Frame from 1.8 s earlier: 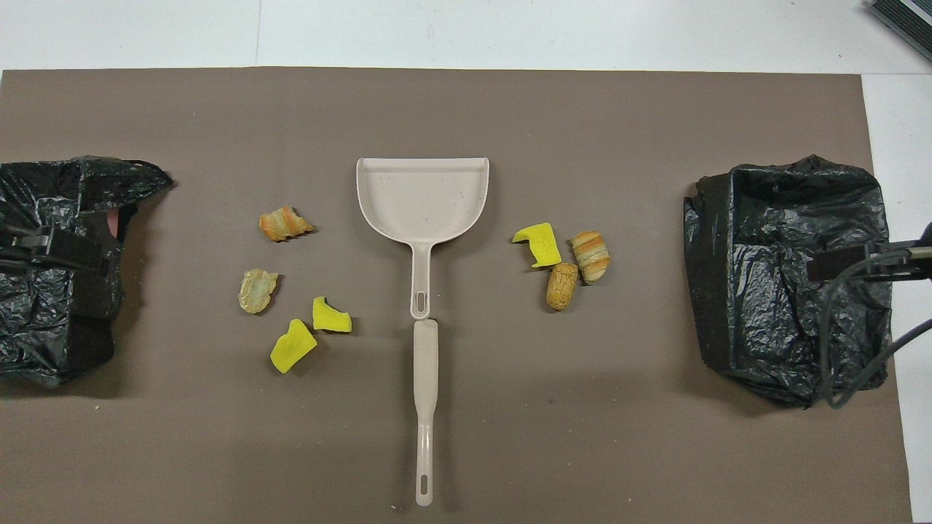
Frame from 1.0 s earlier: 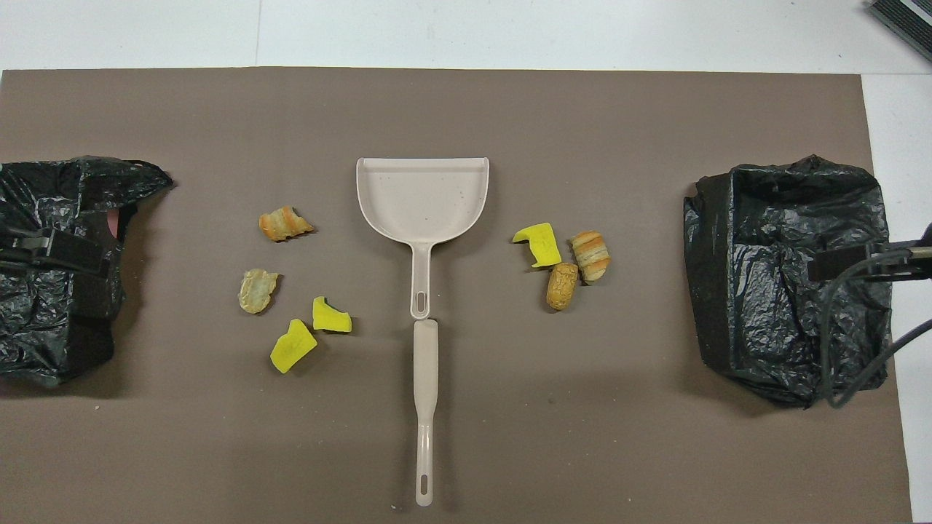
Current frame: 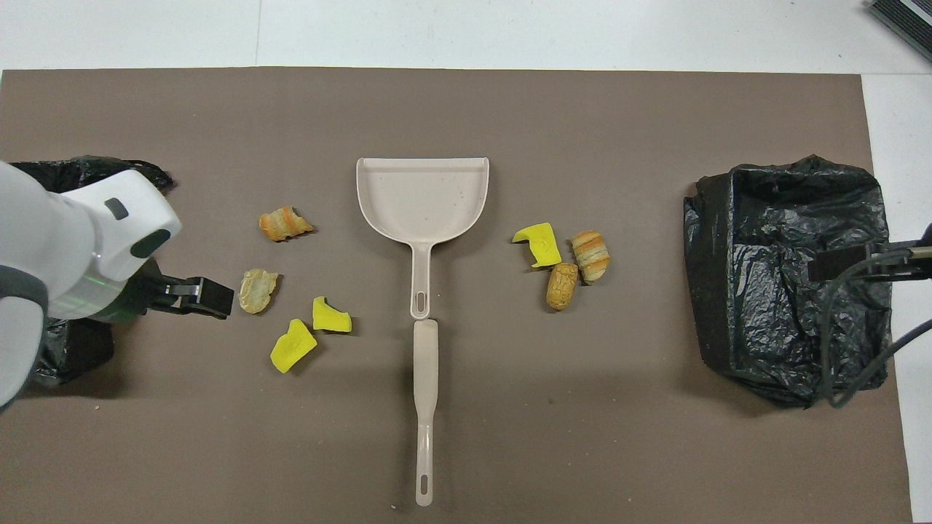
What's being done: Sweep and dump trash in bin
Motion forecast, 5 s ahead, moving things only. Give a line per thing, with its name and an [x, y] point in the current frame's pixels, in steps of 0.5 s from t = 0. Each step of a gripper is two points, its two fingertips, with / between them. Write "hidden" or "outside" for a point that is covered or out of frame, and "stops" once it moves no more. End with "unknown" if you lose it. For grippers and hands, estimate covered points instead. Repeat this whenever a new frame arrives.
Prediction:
beige hand brush: [425, 409] [425, 409] [425, 409] [425, 409] [425, 409] [425, 409] [427, 409] [427, 411] [410, 406] [355, 375] [284, 329]
robot's left gripper: [219, 308]/[144, 304] [325, 359]/[248, 356] [396, 423]/[318, 417] [411, 429]/[342, 422] [443, 432]/[385, 428] [454, 431]/[398, 428] [439, 436]/[417, 436] [437, 441]/[421, 440] [422, 436]/[407, 436] [371, 413]/[353, 413] [301, 356]/[283, 360]
robot's right gripper: [896, 270]/[815, 272] [895, 271]/[815, 272] [896, 271]/[816, 272] [896, 271]/[816, 273] [896, 272]/[816, 273] [896, 273]/[816, 274] [895, 273]/[816, 274] [895, 274]/[815, 276] [886, 279]/[807, 282] [867, 294]/[790, 298] [725, 277]/[652, 279]

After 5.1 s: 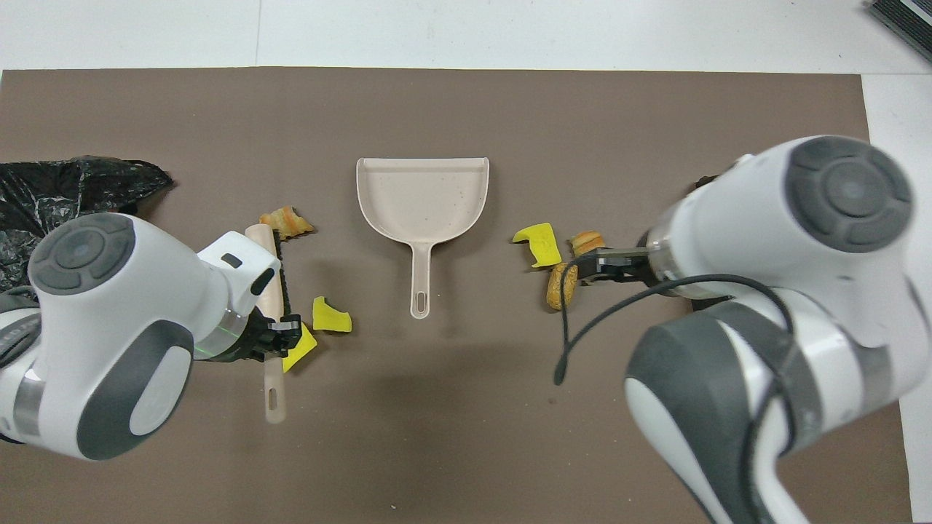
beige dustpan: [422, 218] [422, 218] [422, 218] [423, 218] [428, 217] [463, 218] [455, 296] [428, 312] stops
beige hand brush: [269, 320] [197, 299] [169, 290] [210, 264] [254, 279] [276, 305] [242, 296] [202, 333] [262, 348] [329, 358] [368, 349]
orange croissant piece: [285, 224] [285, 224] [285, 224] [291, 226] [315, 238] [343, 272] [344, 274] [344, 274] [347, 271] [361, 265] [384, 257]
pale bread piece: hidden [258, 290] [258, 290] [258, 292] [261, 301] hidden [265, 304] [264, 308] [305, 306] [360, 301] [406, 290]
small yellow sponge piece: [331, 316] [331, 316] [331, 316] [331, 316] [331, 316] [331, 316] [331, 316] [331, 316] [356, 301] [396, 289] [438, 284]
large yellow sponge piece: [293, 346] [293, 346] [293, 346] [293, 346] [293, 347] [294, 353] [294, 354] [294, 354] [318, 356] [335, 358] hidden
robot's left gripper: [285, 349]/[267, 353] [207, 328]/[190, 331] [175, 320]/[159, 321] [216, 283]/[201, 281] [244, 308]/[231, 301] [264, 332]/[252, 323] [238, 324]/[222, 319] [202, 358]/[186, 358] [259, 375]/[243, 376] [339, 381]/[324, 382] [384, 389]/[368, 387]
robot's right gripper: [673, 275]/[602, 274] [511, 260]/[449, 256] [449, 271]/[394, 269] [442, 277]/[398, 277] [433, 282]/[415, 281] [505, 283]/[485, 291] [533, 321]/[525, 339] [505, 318]/[501, 336] stops

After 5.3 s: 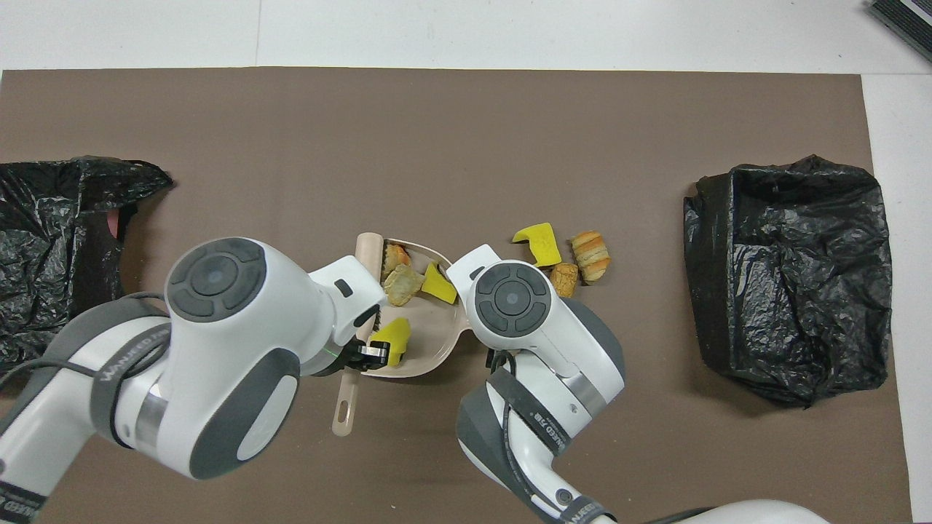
beige dustpan: [427, 311] [427, 309] [505, 250] [712, 236] [809, 274] [880, 309] [884, 315] [887, 307] [889, 306] [889, 316] [827, 310]
beige hand brush: [358, 330] [298, 307] [297, 306] [340, 351] [364, 383] [384, 407] stops
orange croissant piece: [387, 258] [386, 256] [470, 187] [671, 165] [745, 212] [790, 255] [767, 273] stops
pale bread piece: [402, 284] [403, 281] [486, 219] [690, 201] [774, 245] [819, 288] [775, 313] [785, 310] stops
small yellow sponge piece: [438, 284] [438, 281] [527, 228] [732, 216] [822, 247] [873, 275] [827, 275] [822, 264] [804, 259] [795, 248] [790, 234]
large yellow sponge piece: [389, 341] [409, 335] [484, 282] [684, 270] [776, 305] [841, 335] [834, 335] [814, 324] [801, 325] [801, 329] [805, 333]
robot's left gripper: [365, 362]/[348, 361] [305, 338]/[288, 338] [302, 333]/[287, 332] [348, 375]/[332, 376] [393, 429]/[378, 432] [393, 412]/[354, 417] [324, 331]/[267, 340] [215, 257]/[152, 265] [132, 261]/[63, 260] [94, 261]/[16, 258] [89, 269]/[9, 264]
robot's right gripper: [503, 315]/[500, 333] [503, 314]/[500, 332] [596, 276]/[589, 295] [819, 270]/[811, 290] outside outside outside outside outside outside [836, 349]/[816, 368]

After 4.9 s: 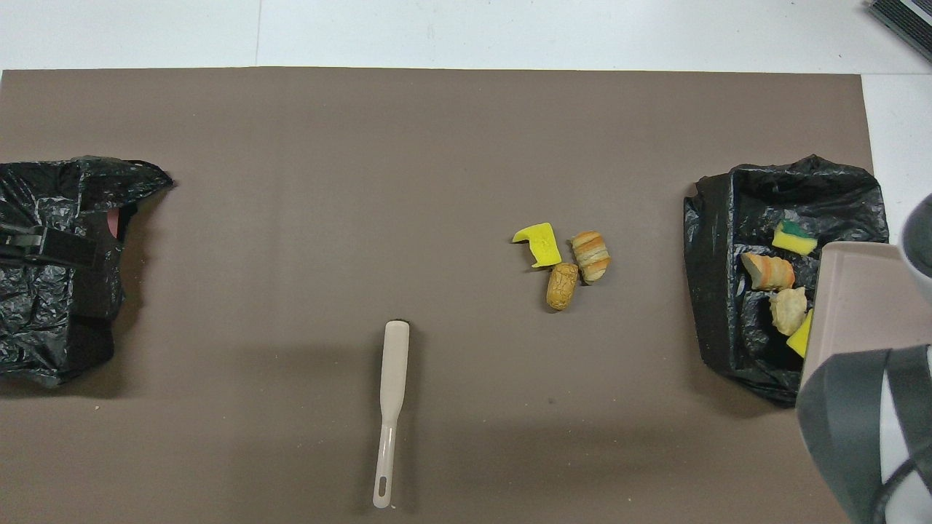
beige dustpan: [888, 329] [594, 238] [464, 189] [404, 179] [399, 187] stops
beige hand brush: [390, 410] [390, 410] [390, 410] [390, 410] [390, 410] [390, 410] [390, 410] [390, 410] [391, 410] [396, 410] [438, 399]
small yellow sponge piece: [794, 239] [776, 214] stops
robot's left gripper: [91, 268]/[11, 264] [89, 268]/[7, 263] [88, 264]/[7, 259] [89, 264]/[8, 258] [90, 264]/[9, 259] [92, 264]/[10, 259] [210, 240]/[137, 237] [352, 237]/[291, 236] [414, 253]/[360, 253] [426, 260]/[373, 260] [413, 257]/[388, 257]
robot's right gripper: [884, 356]/[867, 378] [641, 320]/[618, 328] [470, 254]/[450, 254] [407, 255]/[389, 254] [413, 262]/[374, 261] [418, 350]/[357, 358] [420, 423]/[362, 432] [421, 434]/[365, 445] [418, 437]/[380, 444] [413, 435]/[398, 437] [489, 416]/[473, 419]

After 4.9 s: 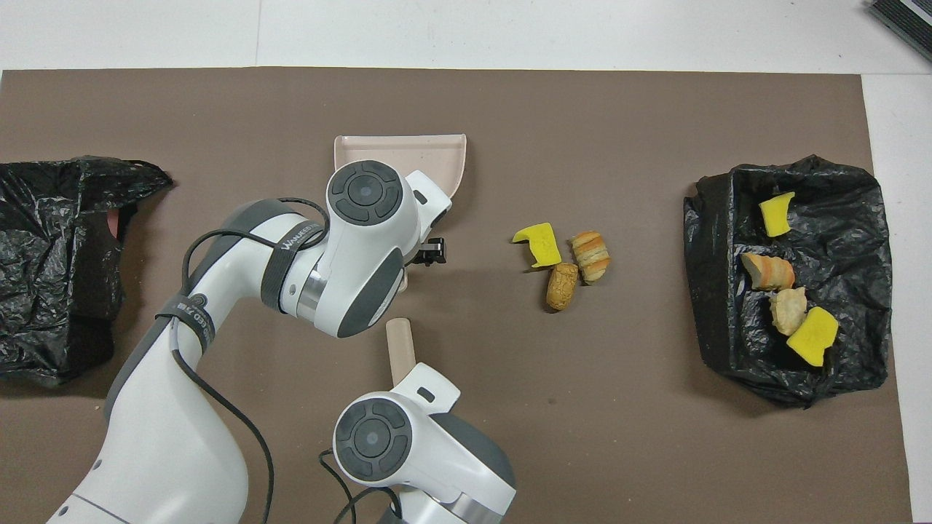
beige dustpan: [399, 195] [392, 188] [387, 163] [399, 179] [404, 233] [433, 287] [428, 287] [428, 275] [395, 257] [260, 237] [115, 252]
beige hand brush: [408, 409] [552, 363] [641, 299] [645, 301] [623, 310] [543, 323] [496, 327] [544, 339] [538, 368] [467, 397] [426, 405]
L-shaped yellow sponge piece: [539, 243] [539, 243] [539, 243] [539, 243] [539, 243] [479, 252] [427, 277] [414, 262] [382, 243] [253, 221] [114, 232]
striped bread piece: [590, 256] [590, 256] [590, 256] [590, 256] [585, 256] [511, 267] [458, 284] [446, 268] [416, 249] [289, 230] [151, 245]
brown oval bread roll: [561, 285] [561, 285] [561, 285] [561, 285] [561, 285] [509, 309] [449, 326] [435, 313] [402, 296] [267, 281] [120, 299]
robot's left gripper: [419, 258]/[384, 258] [386, 248]/[368, 246] [345, 231]/[329, 221] [315, 249]/[307, 233] [349, 294]/[345, 276] [358, 316]/[354, 298] [362, 320]/[358, 302] [342, 300]/[339, 282] [263, 262]/[261, 243] [142, 246]/[142, 225] [1, 268]/[4, 246]
robot's right gripper: [463, 418]/[447, 421] [582, 384]/[565, 387] [666, 313]/[650, 316] [644, 325]/[630, 328] [603, 339]/[589, 340] [552, 346]/[538, 347] [499, 351]/[485, 352] [563, 381]/[546, 383] [520, 431]/[503, 432] [432, 441]/[417, 442] [437, 435]/[422, 436]

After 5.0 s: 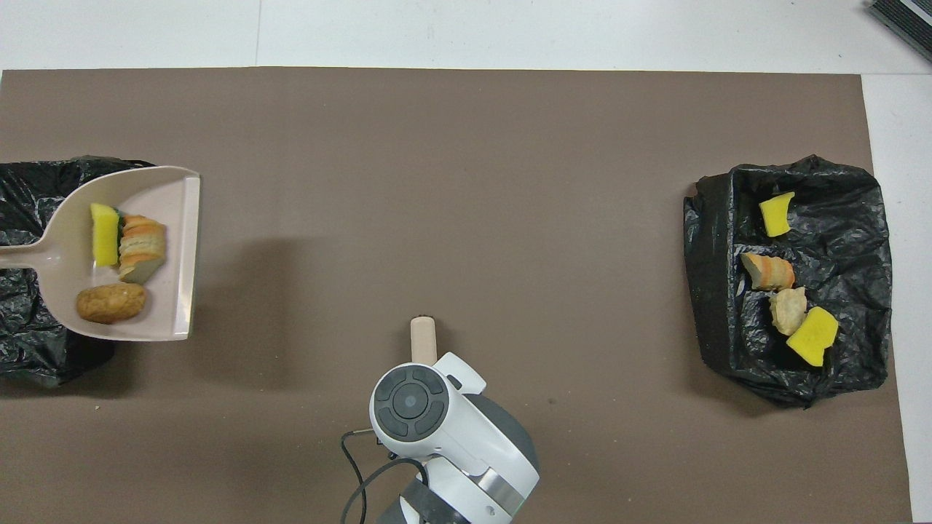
beige dustpan: [105, 255] [53, 268] [1, 291] hidden hidden hidden [10, 262] [124, 211] [251, 188] [344, 182] [389, 186]
L-shaped yellow sponge piece: [105, 234] [47, 247] hidden hidden [54, 231] [51, 231] [51, 231] hidden hidden hidden [51, 231]
striped bread piece: [141, 247] [86, 262] hidden hidden [48, 271] [47, 271] [47, 271] [47, 271] [47, 271] hidden [47, 271]
brown oval bread roll: [111, 301] [54, 317] hidden hidden [19, 342] [19, 342] [19, 342] [19, 342] hidden [19, 342] [19, 342]
robot's left gripper: outside outside outside outside outside outside outside [69, 283]/[49, 269] [226, 269]/[206, 261] [338, 255]/[319, 250] [402, 259]/[384, 257]
robot's right gripper: [438, 435]/[422, 436] [442, 428]/[427, 429] [442, 424]/[423, 425] [480, 376]/[424, 377] [594, 282]/[536, 278] [738, 250]/[670, 248] [905, 273]/[822, 276] [917, 268]/[836, 273] stops

